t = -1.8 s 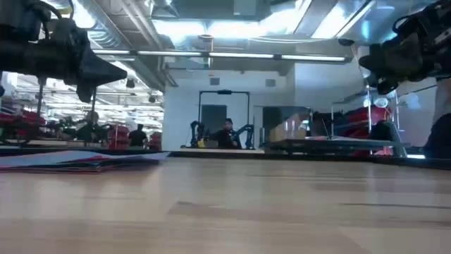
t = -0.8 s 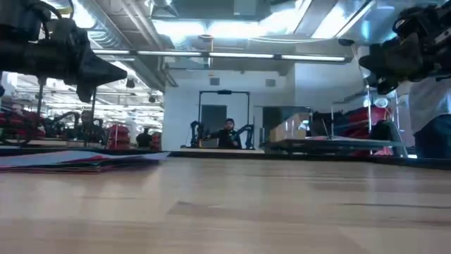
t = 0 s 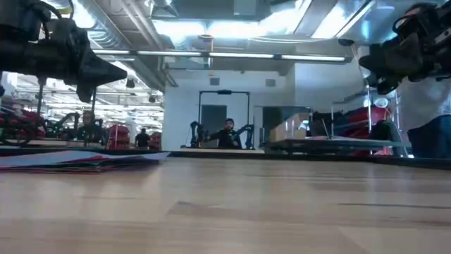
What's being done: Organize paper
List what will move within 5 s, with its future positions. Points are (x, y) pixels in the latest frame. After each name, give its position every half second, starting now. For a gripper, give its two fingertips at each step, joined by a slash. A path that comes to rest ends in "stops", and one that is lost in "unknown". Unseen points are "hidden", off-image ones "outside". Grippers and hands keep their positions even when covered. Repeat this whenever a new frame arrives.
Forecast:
left gripper: (127, 75)/(125, 73) (127, 64)/(126, 61) (127, 38)/(126, 35) (147, 62)/(148, 59) (167, 96)/(170, 93) (168, 113)/(171, 111) (168, 127)/(170, 126) (165, 138)/(168, 137) (163, 148)/(166, 147) (163, 153)/(166, 152) (164, 153)/(168, 152)
right gripper: (359, 63)/(360, 60) (359, 63)/(360, 60) (359, 39)/(361, 36) (352, 49)/(353, 45) (345, 68)/(346, 63) (342, 79)/(344, 75) (341, 86)/(342, 82) (341, 86)/(342, 82) (340, 87)/(342, 82) (341, 88)/(342, 84) (341, 91)/(343, 86)

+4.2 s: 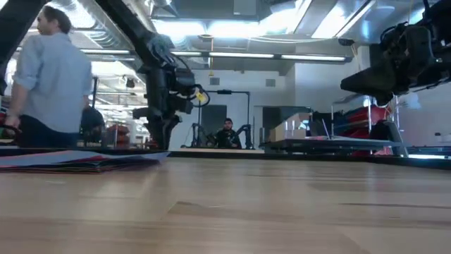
blue paper sheet: (74, 158) (74, 158) (74, 158) (75, 158) (76, 158) (95, 158) (114, 157) stops
left gripper: (162, 152)/(166, 152) (163, 153)/(167, 152) (165, 153)/(168, 152) (166, 154)/(169, 153) (167, 156)/(170, 155) (195, 144)/(199, 143) (225, 132)/(229, 131) (237, 135)/(240, 133) (247, 106)/(251, 103) (202, 130)/(205, 128) (156, 155)/(160, 154)
right gripper: (340, 87)/(342, 83) (341, 89)/(342, 85) (341, 92)/(343, 87) (342, 94)/(343, 89) (342, 95)/(344, 91) (342, 97)/(344, 92) (342, 97)/(343, 93) (337, 65)/(338, 62) (329, 55)/(330, 51) (315, 71)/(314, 67) (300, 86)/(297, 83)

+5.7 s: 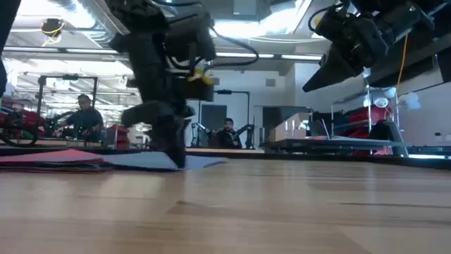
blue paper sheet: (155, 160) (164, 162) (197, 163) (230, 165) (250, 167) (255, 167) (266, 167) (328, 168) (342, 168) stops
left gripper: (180, 169)/(184, 167) (202, 135)/(206, 133) (216, 140)/(220, 139) (230, 146)/(234, 144) (215, 154)/(218, 153) (184, 162)/(187, 162) (197, 164)/(200, 164) (249, 165)/(252, 164) (257, 155)/(261, 154) (245, 152)/(248, 150) (239, 117)/(242, 113)
right gripper: (305, 92)/(302, 89) (305, 92)/(302, 89) (309, 97)/(306, 93) (312, 101)/(309, 97) (316, 105)/(313, 101) (320, 108)/(316, 104) (321, 109)/(317, 106) (321, 109)/(317, 106) (325, 114)/(321, 111) (331, 158)/(328, 157) (325, 162)/(321, 161)

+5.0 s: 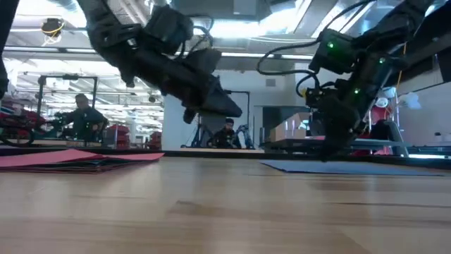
blue paper sheet: (342, 168) (349, 168) (355, 167) (362, 167) (371, 167) (377, 167) (375, 167) stops
left gripper: (239, 117)/(242, 113) (237, 119)/(240, 115) (235, 121)/(238, 117) (233, 123)/(236, 119) (233, 125)/(235, 121) (232, 126)/(235, 122) (231, 127)/(234, 123) (230, 130)/(233, 126) (229, 132)/(232, 128) stops
right gripper: (325, 162)/(321, 161) (332, 164)/(329, 163) (339, 166)/(336, 165) (347, 168)/(343, 167) (363, 168)/(359, 167) (354, 162)/(350, 160) (336, 162)/(333, 160) (332, 164)/(329, 163) (339, 164)/(336, 163) (352, 164)/(349, 163) (365, 164)/(362, 164)

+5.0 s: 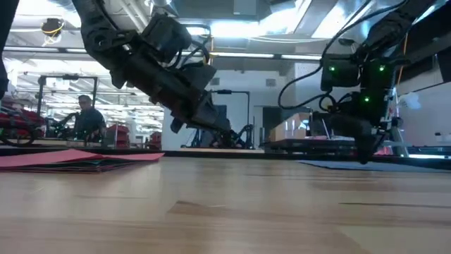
left gripper: (228, 133)/(231, 130) (228, 133)/(231, 130) (228, 134)/(231, 130) (228, 134)/(231, 131) (228, 132)/(231, 129) (226, 127)/(229, 124) (168, 130)/(172, 127) (105, 135)/(110, 132) (97, 76)/(101, 73) (105, 60)/(109, 56) (107, 61)/(111, 57)
right gripper: (365, 164)/(362, 164) (364, 166)/(360, 165) (365, 167)/(361, 165) (368, 167)/(364, 165) (364, 159)/(360, 158) (352, 142)/(348, 140) (316, 116)/(313, 113) (264, 104)/(260, 99) (191, 119)/(186, 110) (150, 145)/(143, 133) (133, 155)/(127, 140)

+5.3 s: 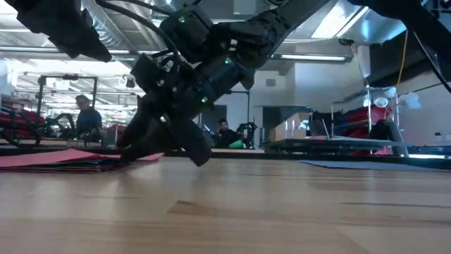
stack of colored paper: (72, 161) (71, 161) (70, 160) (70, 160) (70, 160) (70, 160) (67, 162) (63, 166) (61, 168) stops
left gripper: (108, 62)/(112, 58) (108, 62)/(112, 58) (108, 62)/(112, 58) (93, 97)/(98, 94) (88, 125)/(93, 122) (98, 140)/(102, 139) (90, 153)/(95, 152) (71, 162)/(77, 162) (29, 158)/(35, 157) (0, 154)/(7, 152) outside
right gripper: (123, 160)/(118, 145) (125, 164)/(122, 154) (128, 167)/(125, 163) (170, 146)/(167, 143) (216, 128)/(213, 125) (268, 113)/(264, 111) (293, 110)/(289, 108) (301, 115)/(297, 113) (302, 116)/(299, 114) (306, 118)/(302, 116) (311, 121)/(308, 119)

